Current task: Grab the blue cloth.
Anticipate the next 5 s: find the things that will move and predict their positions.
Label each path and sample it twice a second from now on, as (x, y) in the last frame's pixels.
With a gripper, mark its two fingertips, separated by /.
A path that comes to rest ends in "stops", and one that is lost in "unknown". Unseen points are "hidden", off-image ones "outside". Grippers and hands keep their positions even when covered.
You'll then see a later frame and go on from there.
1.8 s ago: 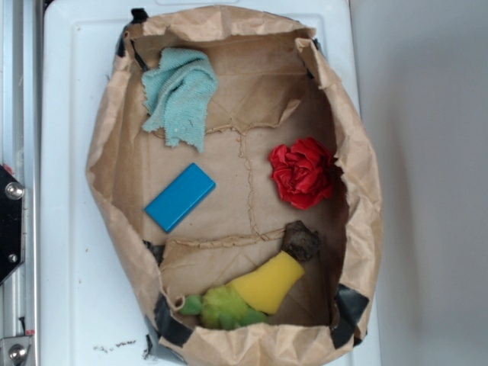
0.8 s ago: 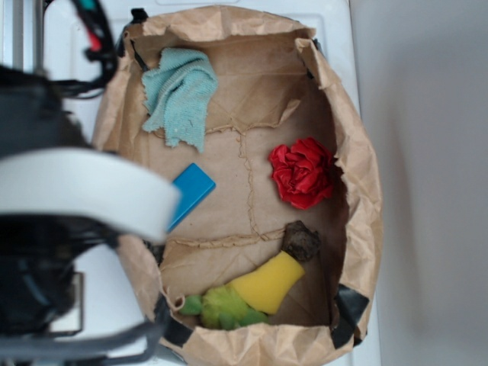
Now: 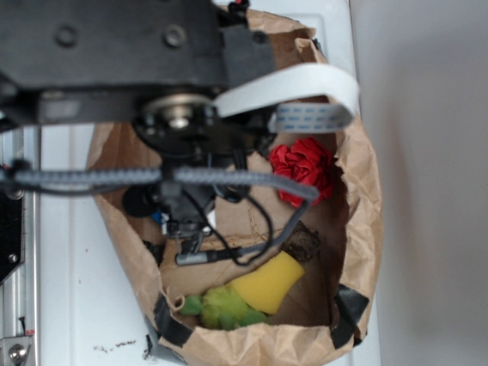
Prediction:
black robot gripper: (185, 202)/(183, 114) (193, 189)/(191, 109) (196, 176)/(192, 103) (197, 170)/(192, 100) (201, 172)/(190, 104) (216, 163)/(186, 112) (225, 138)/(187, 97) (226, 122)/(183, 86) (225, 120)/(181, 88) (224, 121)/(181, 92) (224, 121)/(181, 96)

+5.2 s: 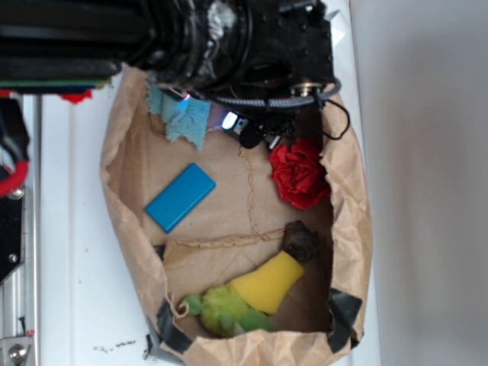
black robot gripper: (228, 120)/(186, 97) (227, 123)/(195, 99) (207, 126)/(197, 120) (199, 121)/(192, 117) (202, 121)/(195, 117) (203, 123)/(195, 117) (204, 122)/(196, 115) (220, 114)/(190, 91) (222, 114)/(186, 87) (221, 117)/(182, 89) (222, 120)/(182, 92)

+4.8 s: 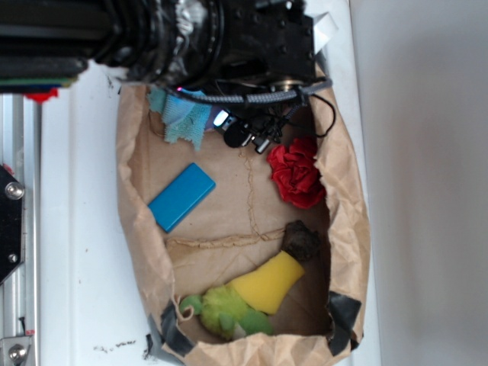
black robot gripper: (220, 118)/(180, 90) (226, 123)/(186, 95) (228, 126)/(189, 100) (229, 125)/(191, 102) (228, 125)/(191, 103) (227, 126)/(191, 103) (228, 125)/(191, 103) (228, 126)/(191, 104) (218, 125)/(200, 112) (202, 127)/(193, 120) (182, 128)/(175, 122)

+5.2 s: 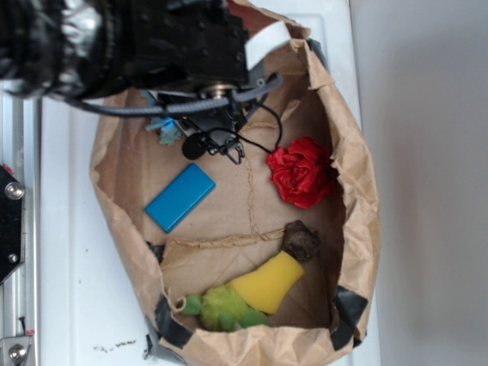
light blue cloth: (175, 98) (175, 98) (175, 98) (175, 98) (176, 98) (178, 98) (180, 98) (179, 98) (179, 98) (177, 101) (168, 112)
black robot gripper: (174, 126)/(167, 120) (164, 124)/(158, 117) (168, 126)/(156, 111) (187, 131)/(160, 96) (195, 131)/(162, 92) (206, 125)/(171, 90) (214, 120)/(174, 91) (203, 116)/(183, 100) (198, 114)/(186, 103) (191, 114)/(184, 107) (169, 122)/(163, 114)

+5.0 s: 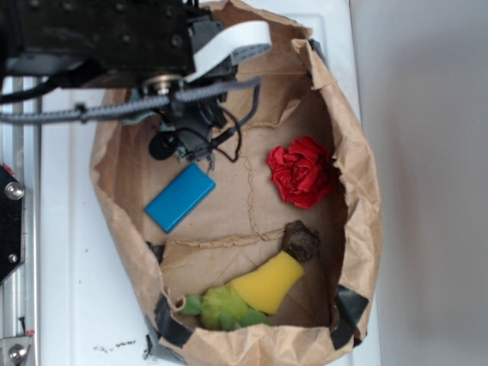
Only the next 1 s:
light blue cloth: (168, 112) (188, 148) (213, 177)
black robot gripper: (169, 122)/(163, 114) (174, 153)/(169, 143) (195, 175)/(191, 163)

